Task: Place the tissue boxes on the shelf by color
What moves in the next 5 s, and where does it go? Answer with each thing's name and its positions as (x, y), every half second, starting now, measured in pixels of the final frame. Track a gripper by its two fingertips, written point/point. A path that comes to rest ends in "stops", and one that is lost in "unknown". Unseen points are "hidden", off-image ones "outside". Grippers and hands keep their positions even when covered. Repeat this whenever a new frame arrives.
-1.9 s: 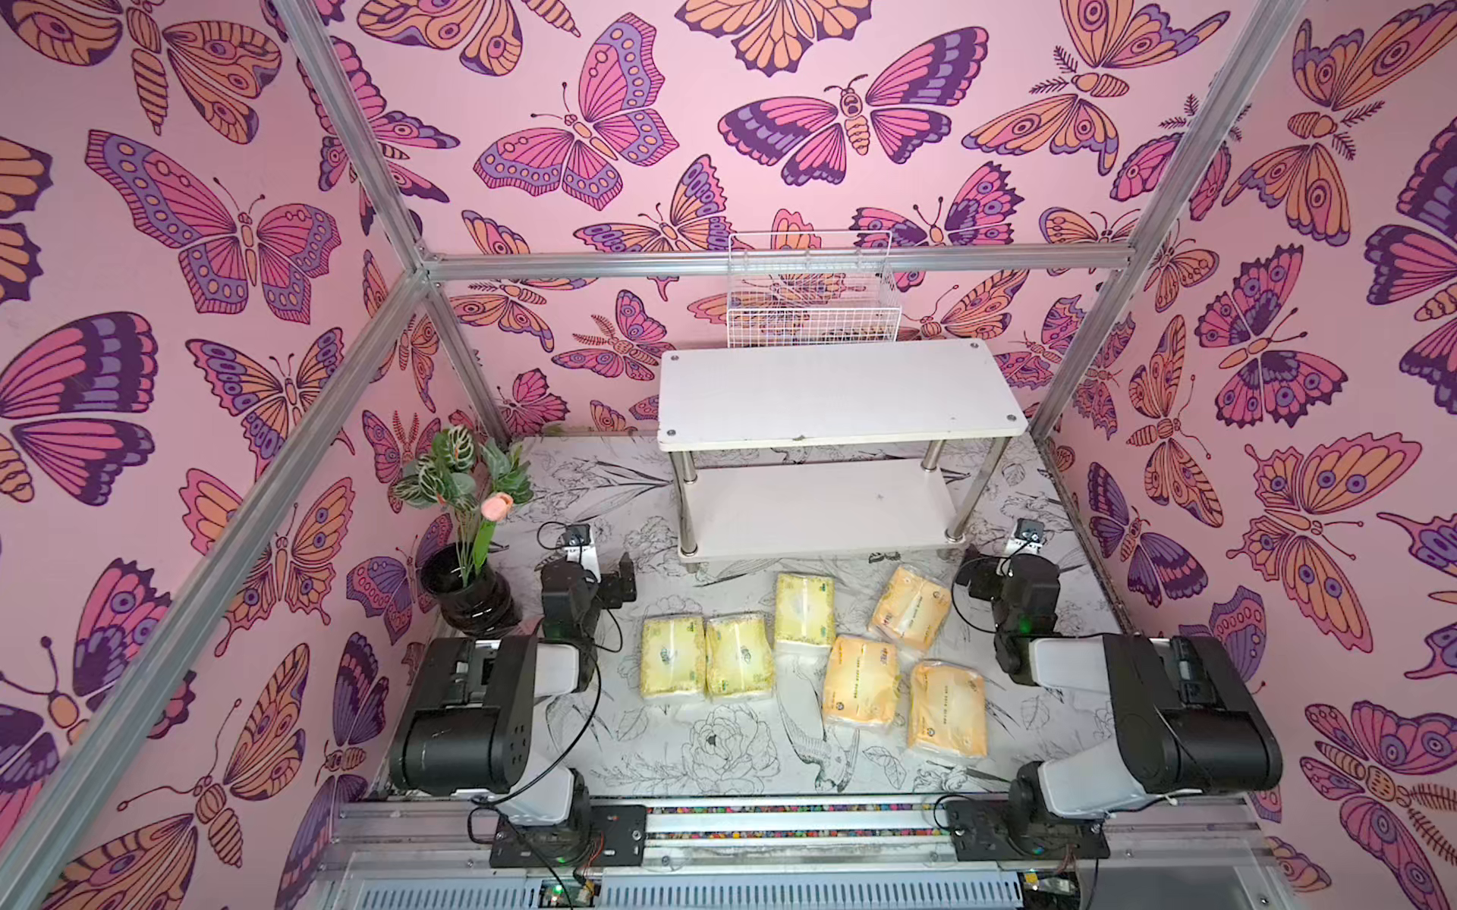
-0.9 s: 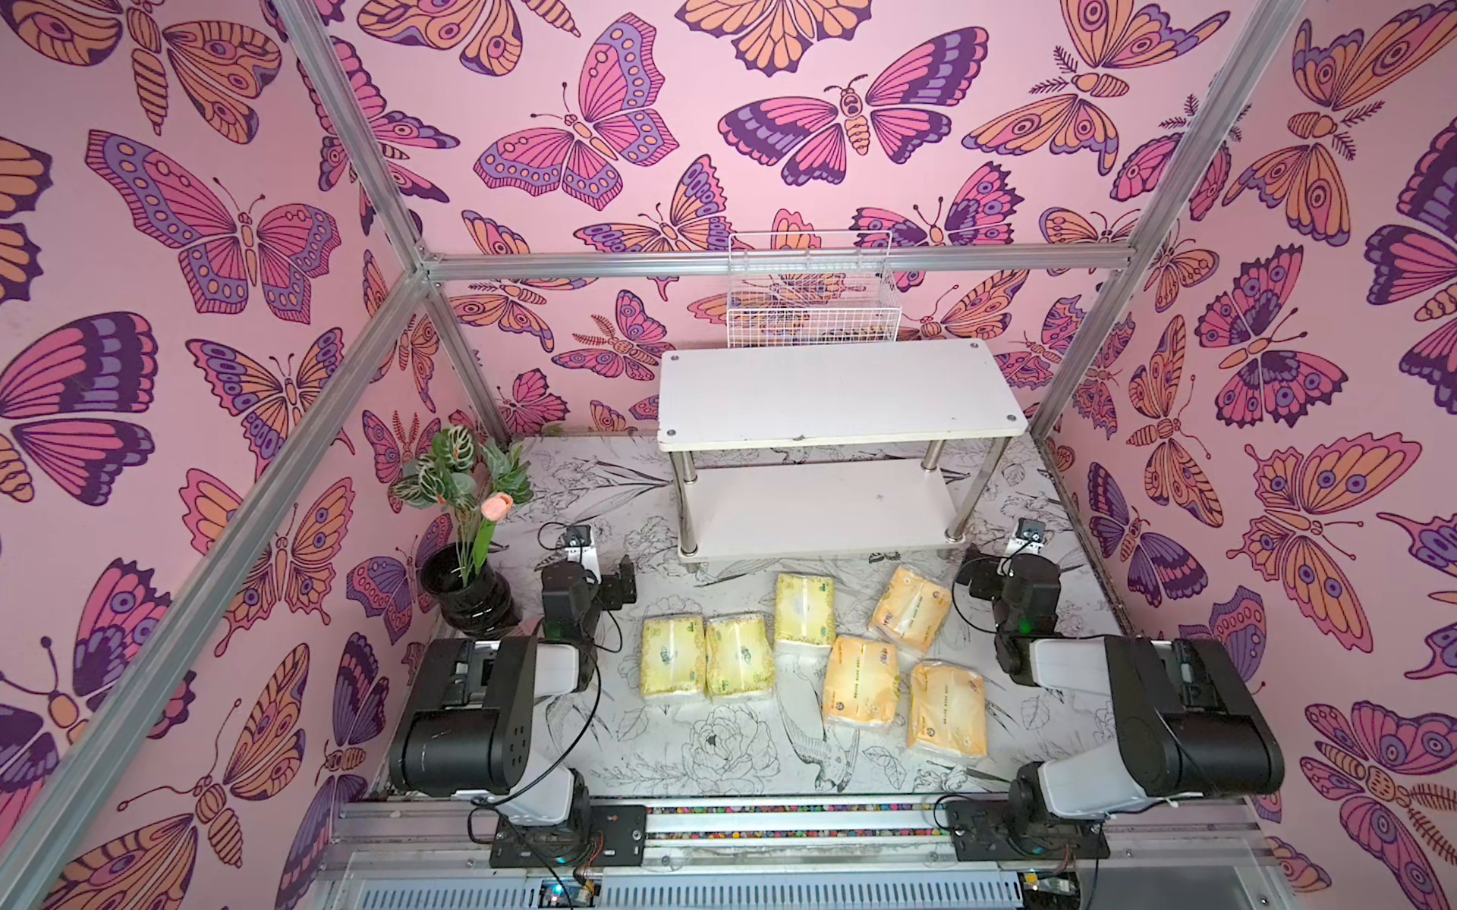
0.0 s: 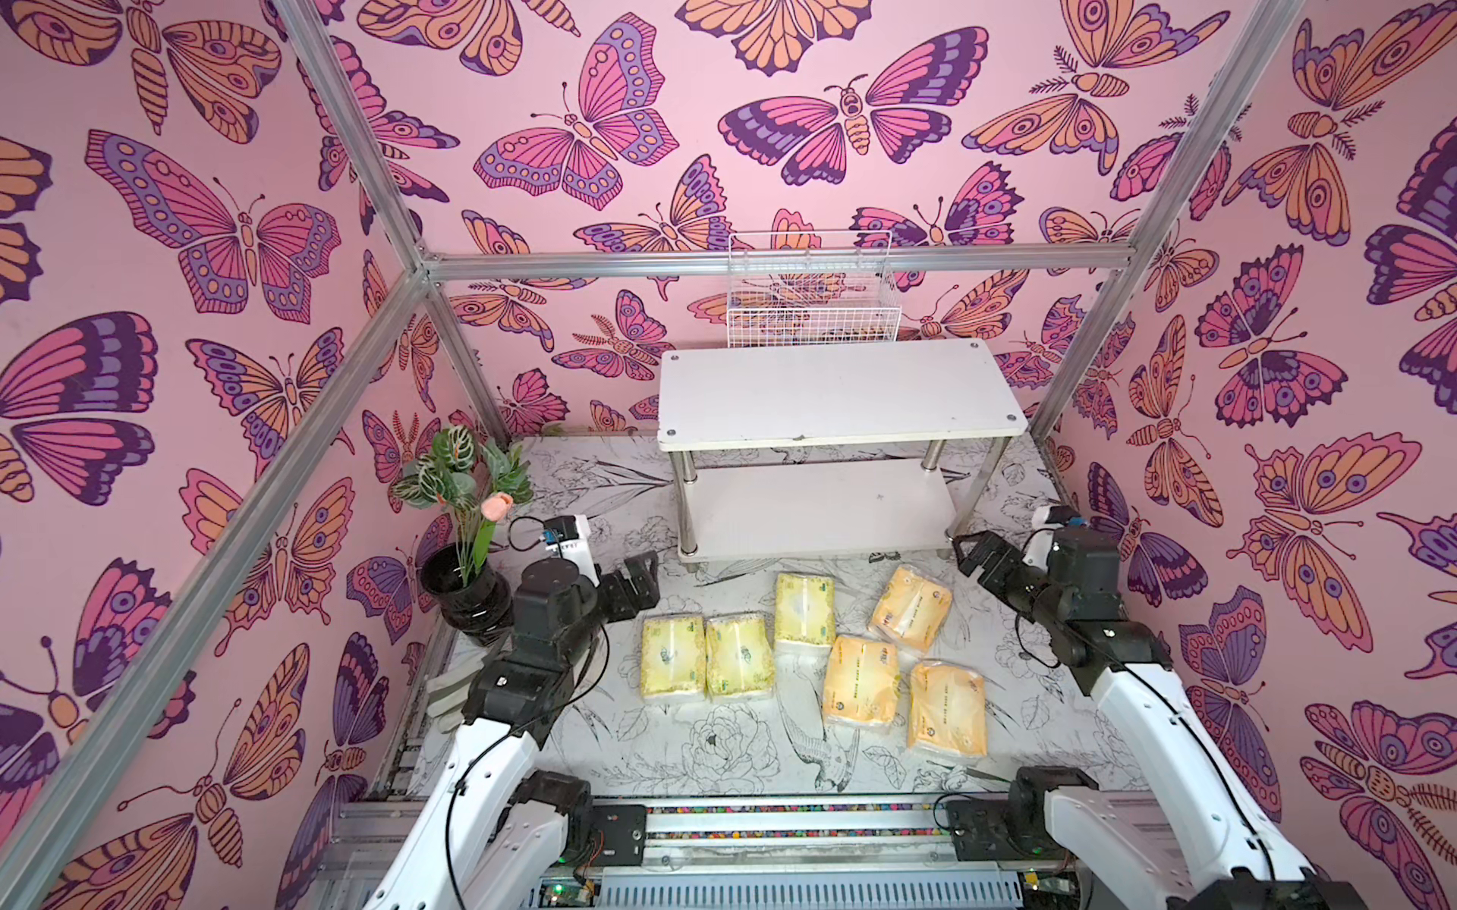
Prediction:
yellow tissue pack: (804, 610) (804, 610) (804, 610) (804, 611) (804, 614) (802, 610) (800, 605) (799, 581) (777, 535) (754, 513) (749, 511)
robot's left gripper: (598, 568)/(654, 554) (683, 644)/(735, 636) (748, 611)/(798, 607) (764, 598)/(811, 595) (773, 594)/(817, 585) (773, 597)/(816, 584) (778, 600)/(820, 588) (742, 560)/(793, 551) (629, 576)/(689, 557) (620, 606)/(681, 586) (620, 609)/(680, 589)
robot's right gripper: (956, 541)/(997, 571) (846, 614)/(889, 634) (818, 598)/(859, 612) (813, 602)/(844, 613) (807, 612)/(838, 625) (793, 610)/(820, 627) (807, 617)/(814, 623) (814, 593)/(819, 597) (787, 540)/(792, 545) (760, 510)/(765, 515) (759, 511)/(776, 527)

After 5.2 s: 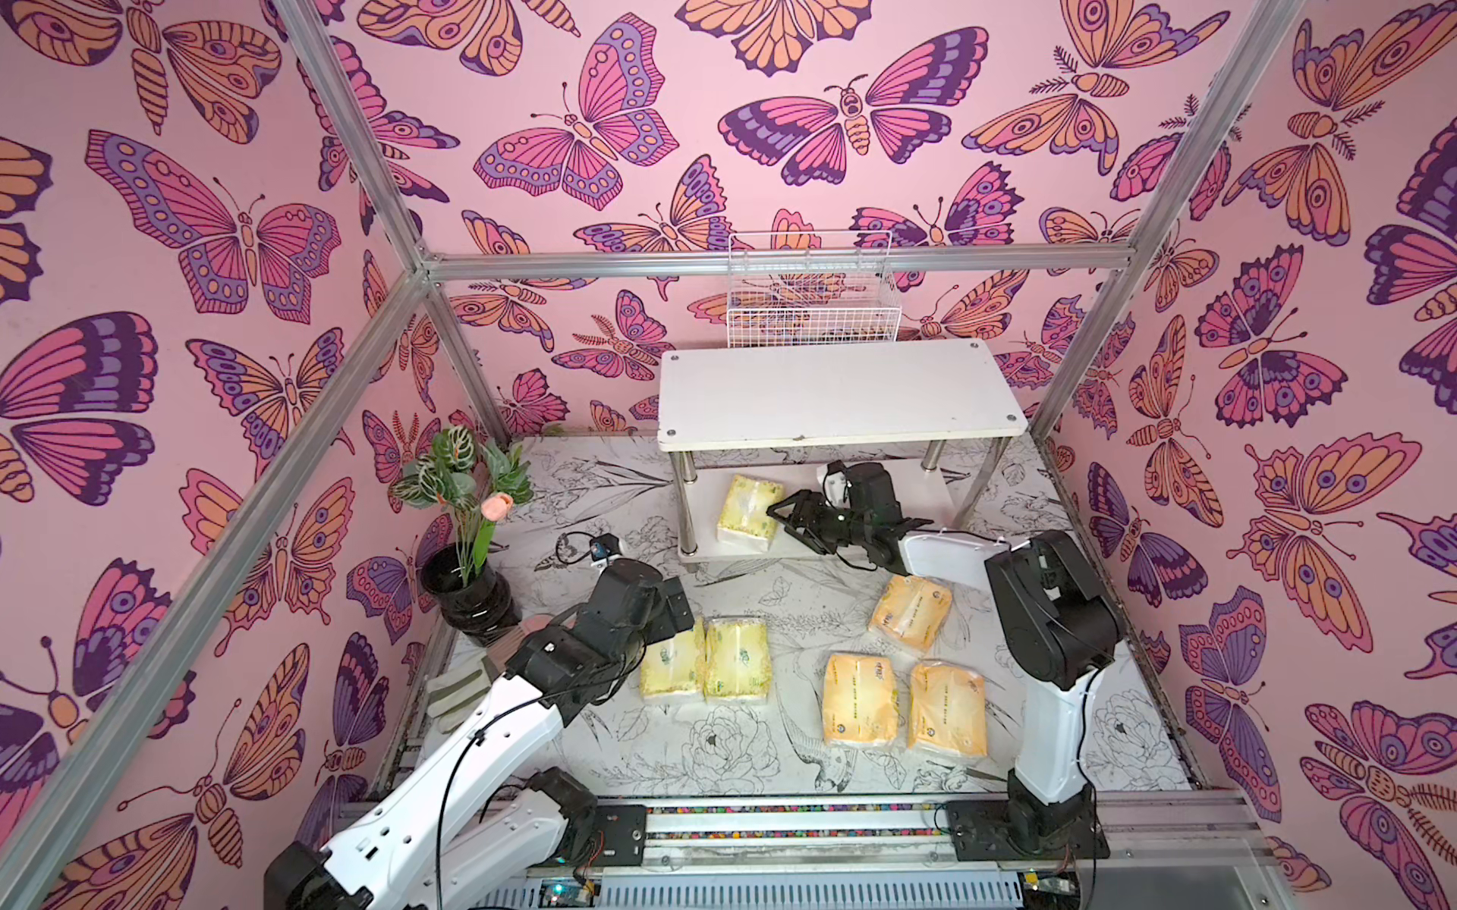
yellow tissue pack: (735, 660) (735, 660) (735, 660) (735, 660) (735, 660) (735, 660) (738, 642) (741, 630) stops
robot's left gripper: (621, 610)/(681, 590) (621, 615)/(681, 595) (622, 622)/(681, 600) (622, 622)/(681, 601) (643, 637)/(700, 618) (643, 640)/(699, 619) (643, 641)/(699, 620) (673, 629)/(730, 619) (710, 601)/(764, 603) (706, 596)/(760, 599) (694, 597)/(748, 599)
robot's right gripper: (768, 511)/(786, 528) (764, 496)/(780, 514) (756, 481)/(769, 501) (772, 503)/(785, 524) (748, 620)/(784, 617) (761, 721)/(803, 691) (763, 687)/(807, 662) (789, 643)/(838, 633) (796, 679)/(839, 674) (780, 676)/(819, 673) (778, 668)/(814, 670)

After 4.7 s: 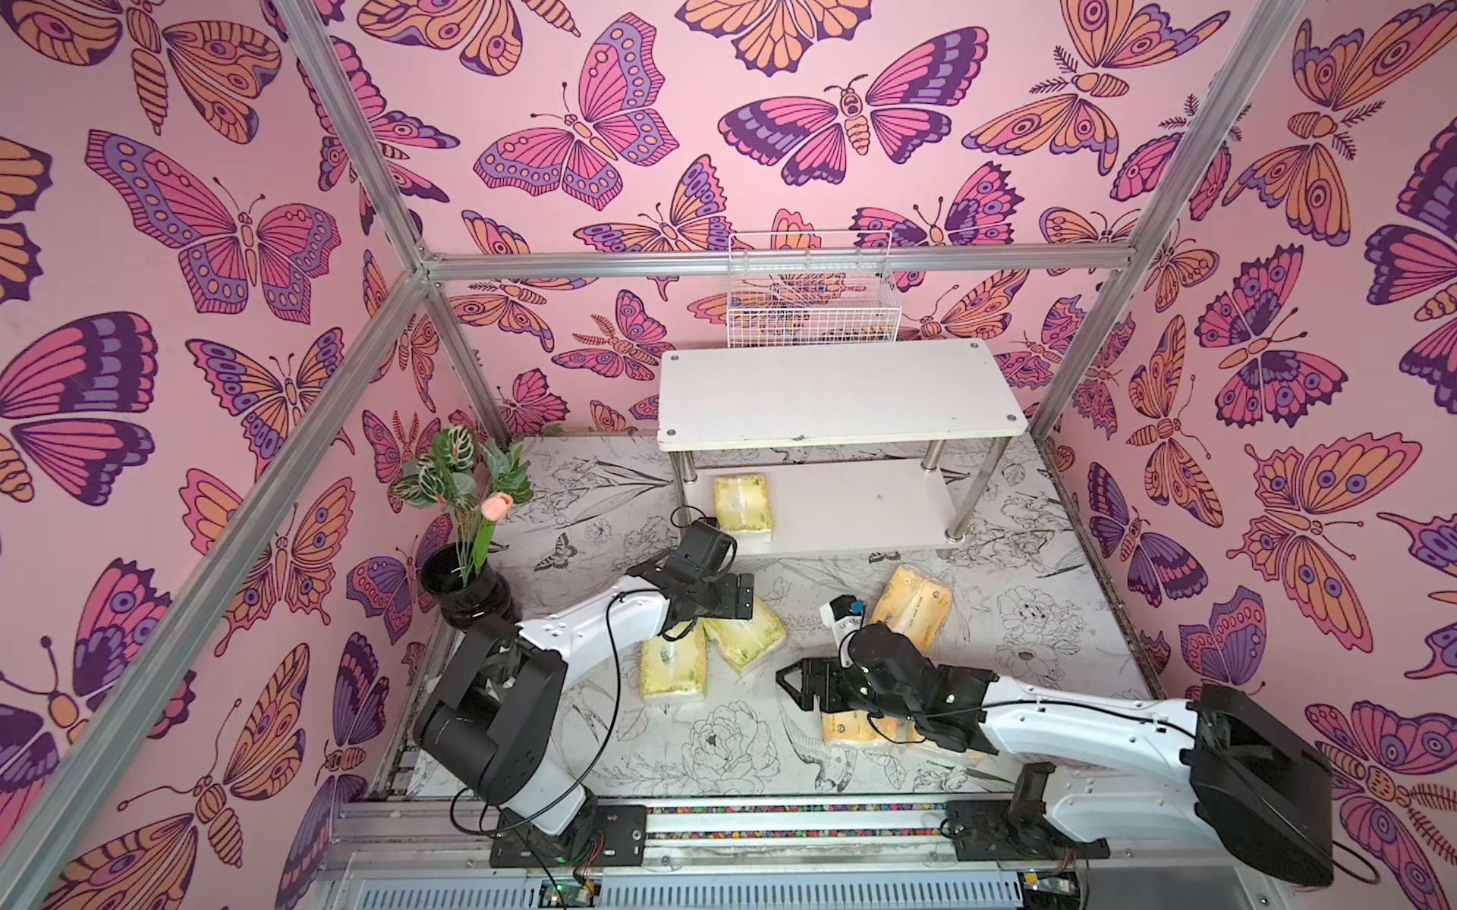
yellow tissue pack: (742, 630) (753, 630) (763, 630) (764, 631) (767, 633) (772, 630) (799, 605) (841, 556) (843, 519) (822, 510) (818, 505)
robot's left gripper: (695, 593)/(750, 595) (699, 605)/(753, 605) (717, 628)/(770, 625) (718, 621)/(769, 612) (727, 620)/(776, 609) (729, 620)/(778, 609) (696, 567)/(751, 554) (664, 579)/(721, 563) (664, 598)/(721, 581) stops
robot's right gripper: (778, 676)/(816, 674) (774, 664)/(809, 668) (764, 664)/(798, 675) (770, 654)/(803, 672) (764, 644)/(787, 661) (784, 659)/(788, 662) (808, 637)/(812, 640) (854, 579)/(857, 583) (839, 536)/(841, 542) (818, 530)/(820, 535) (813, 526)/(814, 531)

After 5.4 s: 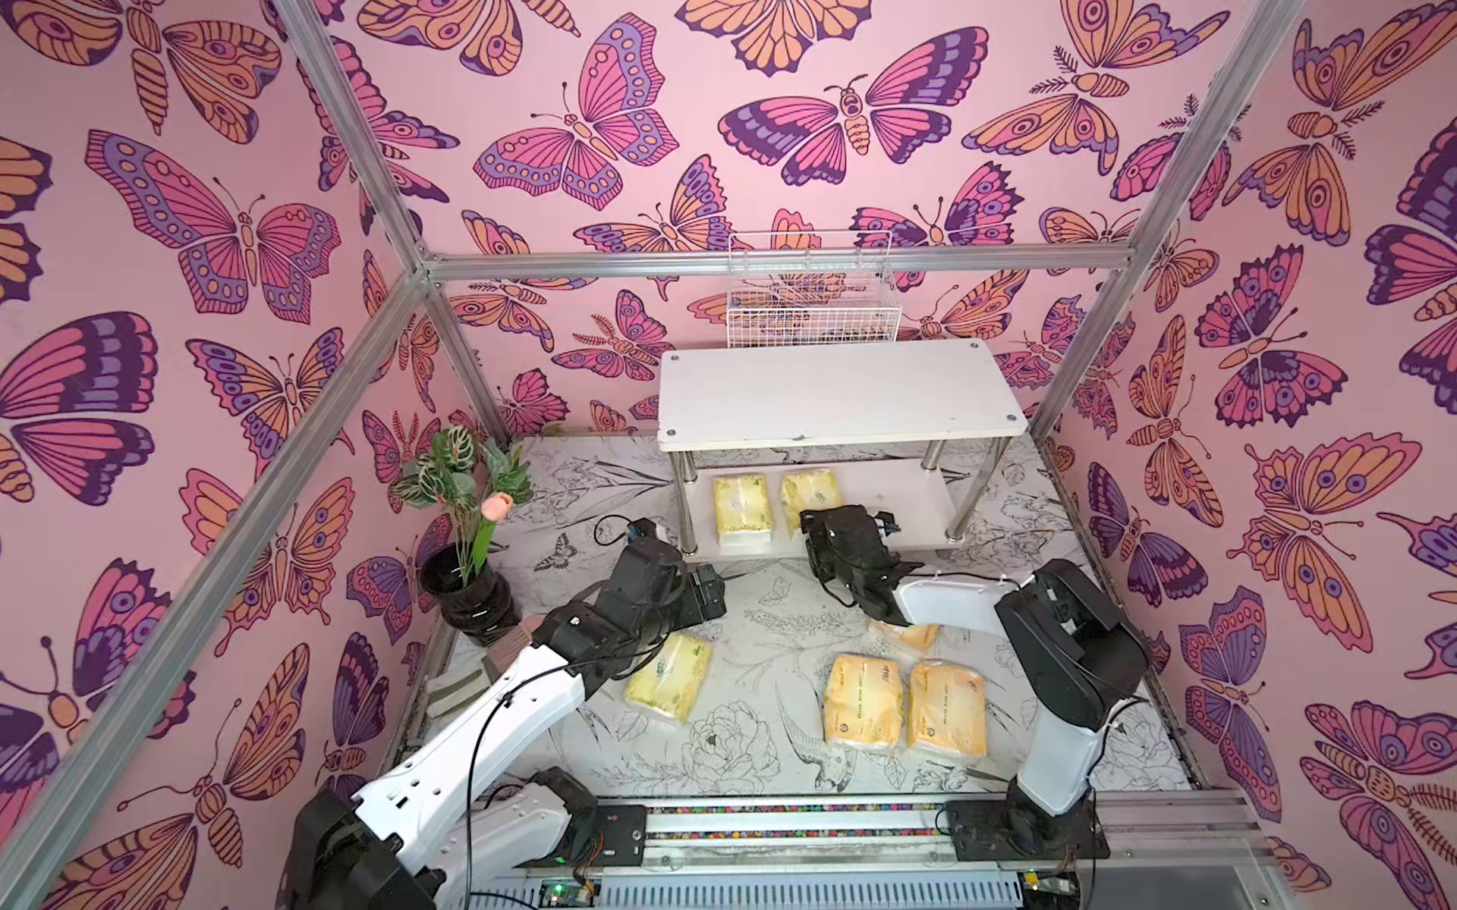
yellow tissue pack: (669, 676) (669, 676) (669, 676) (669, 676) (678, 670) (694, 662) (705, 657) stops
robot's left gripper: (665, 599)/(721, 582) (660, 600)/(717, 583) (648, 615)/(707, 598) (622, 654)/(680, 629) (599, 697)/(650, 659) (650, 689)/(698, 659) (693, 681)/(746, 662) (644, 639)/(697, 617) (670, 618)/(723, 603) (674, 630)/(726, 616) (660, 618)/(711, 600)
robot's right gripper: (804, 513)/(811, 540) (841, 501)/(856, 540) (861, 490)/(881, 526) (832, 509)/(853, 541) (797, 571)/(823, 592) (813, 605)/(841, 623) (817, 605)/(845, 625) (778, 647)/(811, 658) (728, 686)/(760, 691) (720, 657)/(751, 665) (743, 633)/(772, 646)

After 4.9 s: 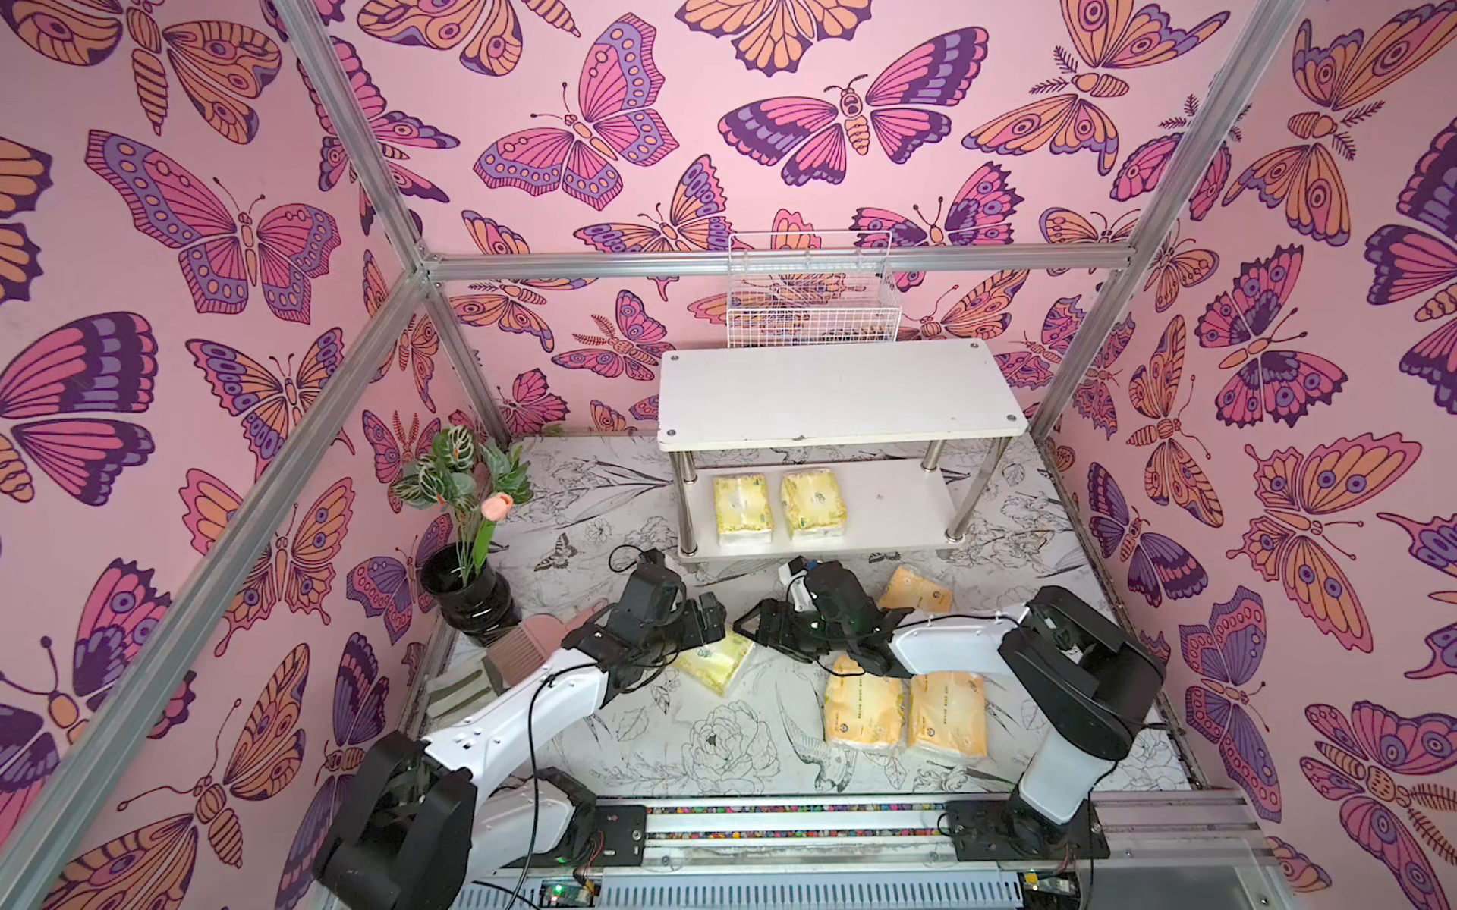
yellow tissue pack: (708, 653) (708, 651) (719, 651) (725, 651) (731, 641) (773, 605) (862, 563) (914, 536) (919, 514) (897, 506) (886, 500)
robot's left gripper: (672, 625)/(723, 610) (655, 626)/(705, 606) (678, 646)/(725, 625) (686, 650)/(732, 629) (685, 651)/(732, 629) (660, 600)/(710, 577) stops
robot's right gripper: (735, 627)/(765, 640) (737, 654)/(768, 668) (732, 655)/(762, 671) (742, 657)/(764, 670) (760, 664)/(761, 665) (797, 624)/(797, 625) (891, 590)/(891, 592) (926, 563)/(926, 565) (925, 539)/(925, 540) (899, 531)/(899, 533) (890, 524)/(890, 526)

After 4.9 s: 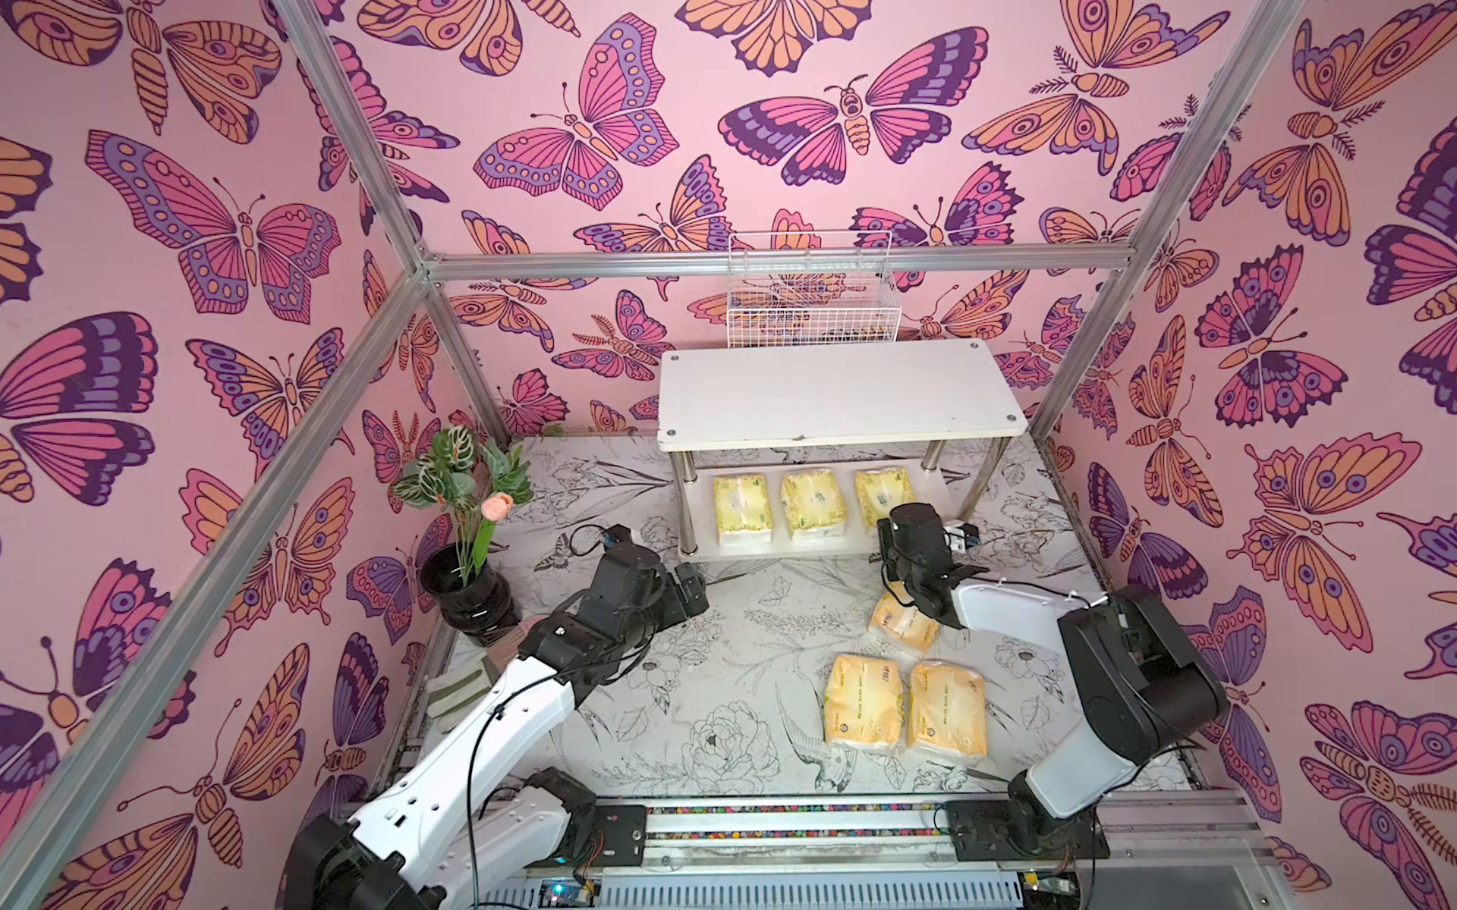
orange tissue pack: (863, 701) (863, 701) (863, 701) (863, 701) (853, 700) (830, 697) (807, 694) (797, 689) (794, 688) (754, 661) (734, 651)
robot's left gripper: (649, 602)/(702, 579) (648, 603)/(701, 580) (646, 604)/(700, 581) (659, 615)/(713, 595) (691, 647)/(747, 635) (699, 650)/(754, 639) (694, 660)/(750, 646) (694, 656)/(749, 642) (705, 668)/(758, 651) (695, 662)/(747, 640) (653, 640)/(700, 609)
robot's right gripper: (890, 526)/(891, 527) (888, 517)/(890, 529) (896, 488)/(902, 526) (895, 548)/(923, 587) (868, 657)/(913, 682) (860, 683)/(907, 706) (782, 641)/(825, 659) (798, 633)/(840, 650) (803, 703)/(847, 714) (719, 707)/(762, 709) (745, 683)/(785, 682)

